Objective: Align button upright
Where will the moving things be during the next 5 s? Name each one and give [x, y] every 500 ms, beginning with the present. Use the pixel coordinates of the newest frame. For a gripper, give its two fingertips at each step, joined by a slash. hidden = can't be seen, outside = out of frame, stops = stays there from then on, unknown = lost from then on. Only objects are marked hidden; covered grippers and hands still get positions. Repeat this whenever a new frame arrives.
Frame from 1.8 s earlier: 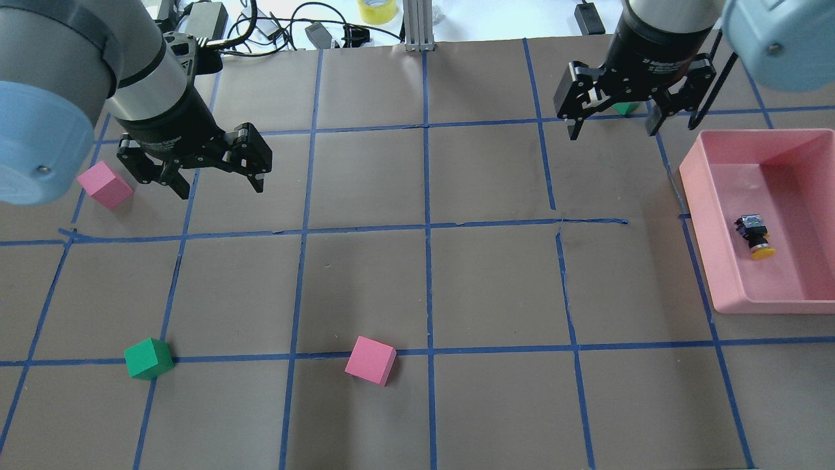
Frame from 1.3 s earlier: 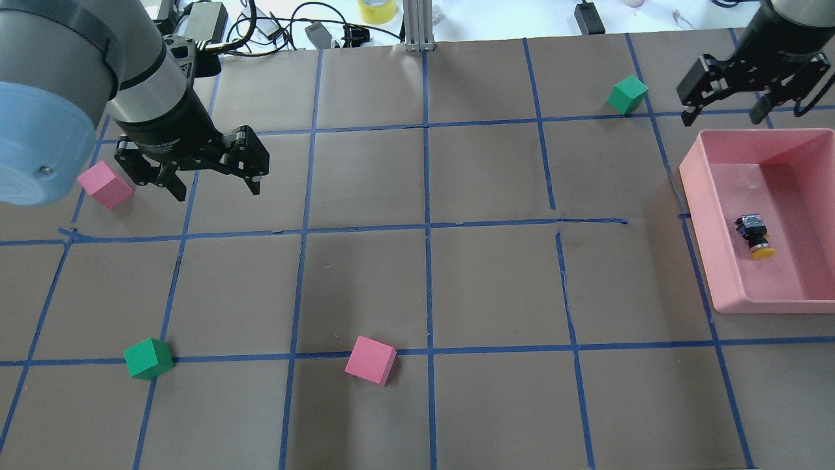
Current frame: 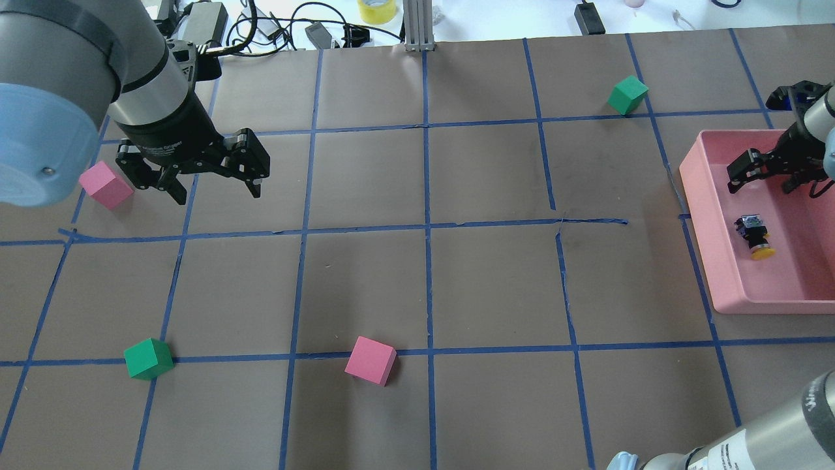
robot's left gripper: [187, 199]/[255, 192] [188, 200]/[256, 192] [190, 203]/[258, 196] [181, 203]/[250, 197] [180, 203]/[249, 196] [179, 202]/[248, 196] [173, 194]/[242, 187] [162, 187]/[231, 177] [156, 195]/[226, 186] stops
robot's right gripper: [734, 187]/[784, 188] [730, 195]/[780, 196] [727, 202]/[776, 203] [734, 216]/[785, 215] [739, 220]/[790, 219] [738, 223]/[789, 222] [738, 221]/[787, 220] [734, 217]/[782, 217] [729, 224]/[775, 224] [731, 230]/[764, 230] [738, 229]/[759, 229]

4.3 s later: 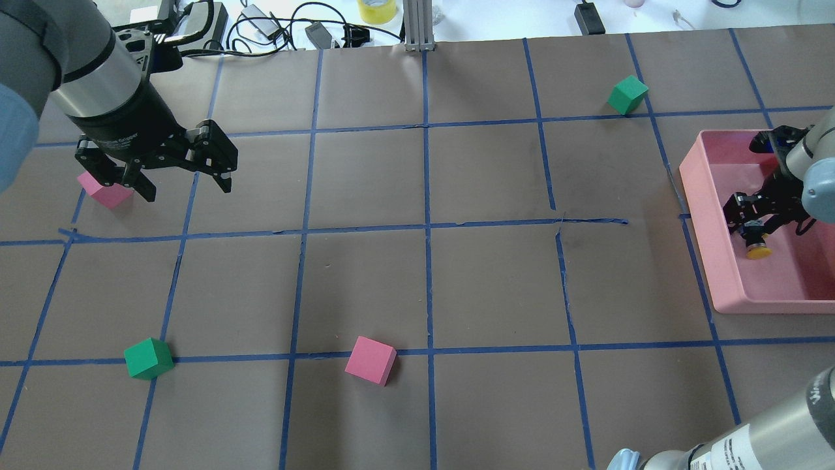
black push button with yellow cap: [754, 238] [747, 232] [754, 219] [734, 169] [672, 135] [525, 155] [445, 187] [411, 207] [410, 217] stops
robot's left gripper: [156, 196]/[226, 187] [158, 197]/[228, 188] [157, 199]/[227, 190] [159, 198]/[228, 190] [160, 200]/[230, 191] [161, 204]/[230, 196] [157, 202]/[227, 193] [161, 208]/[230, 199] [165, 233]/[235, 224] [177, 281]/[245, 271] [197, 304]/[263, 297]
robot's right gripper: [728, 229]/[770, 228] [736, 231]/[757, 231] [747, 217]/[769, 217] [758, 159]/[782, 157] [661, 130]/[685, 127] [520, 149]/[542, 147] [423, 183]/[444, 179] [394, 208]/[413, 202] [401, 216]/[419, 210] [399, 223]/[425, 214] [395, 211]/[438, 196]

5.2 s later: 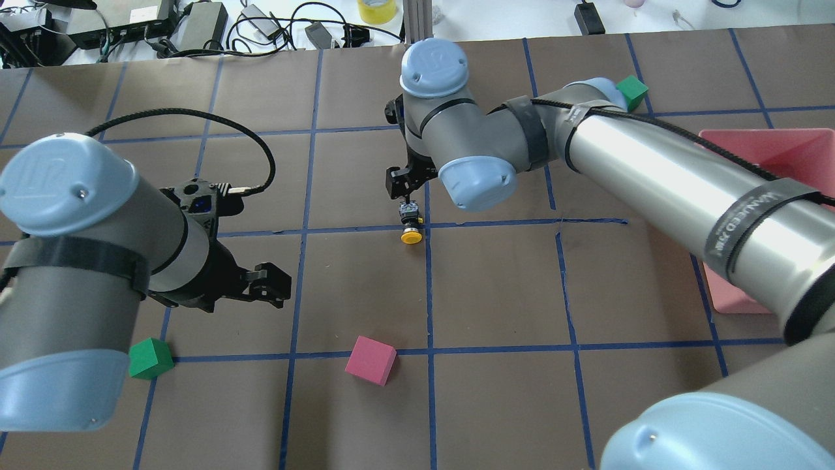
robot's left gripper: [214, 306]/[277, 301] [259, 314]/[318, 315] [304, 295]/[359, 297] [339, 282]/[390, 281] [353, 272]/[402, 270] [365, 256]/[411, 253] [376, 245]/[420, 242] [384, 238]/[428, 234] [390, 234]/[430, 231] [405, 243]/[425, 242] [405, 244]/[425, 241]
robot's right gripper: [409, 198]/[454, 183] [501, 151]/[557, 140] [538, 138]/[604, 126] [542, 138]/[609, 127] [550, 131]/[618, 121] [557, 130]/[626, 121] [570, 130]/[639, 122] [570, 139]/[639, 131] stops

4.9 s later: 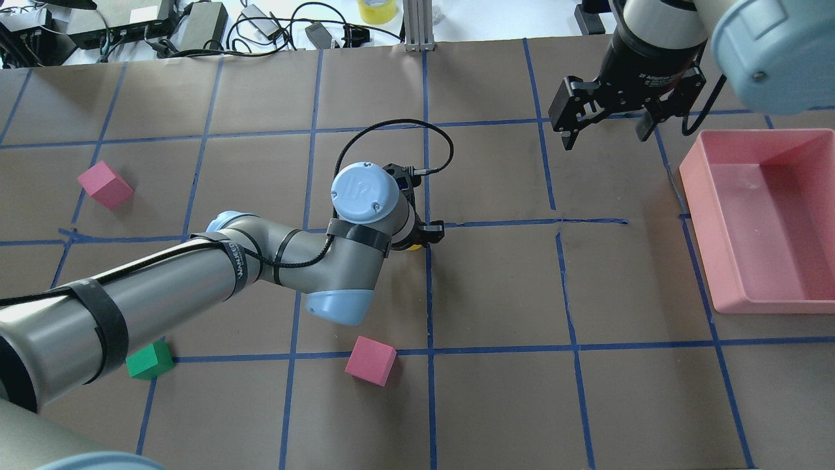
black push button with yellow cap: [412, 232] [420, 246] [428, 249] [431, 249] [429, 251] stops
robot's left gripper: [404, 244]/[424, 242] [416, 258]/[435, 251] [428, 266]/[445, 252] [435, 263]/[447, 244] [436, 262]/[445, 242] [434, 260]/[441, 239] [433, 261]/[439, 240] [433, 263]/[439, 241] [422, 260]/[434, 220] [376, 189]/[391, 141] [299, 155]/[332, 112]

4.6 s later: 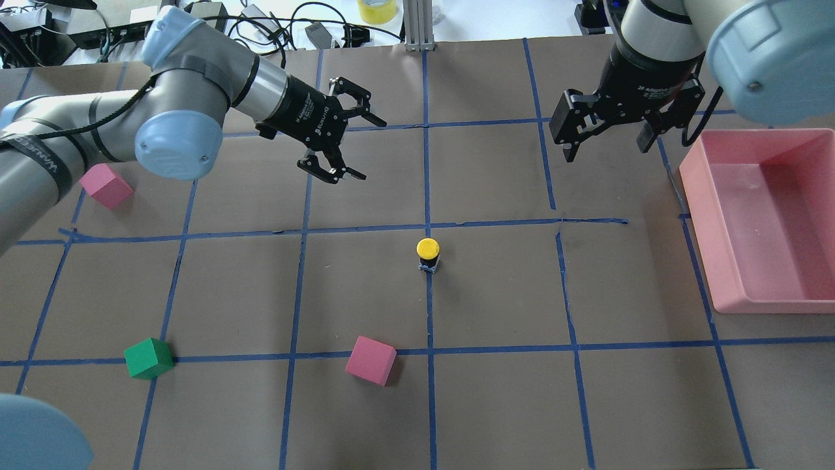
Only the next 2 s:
robot's left gripper: [365, 178]/[383, 129] [275, 155]/[314, 117] [166, 153]/[229, 135] [136, 155]/[206, 142] [157, 168]/[226, 156]

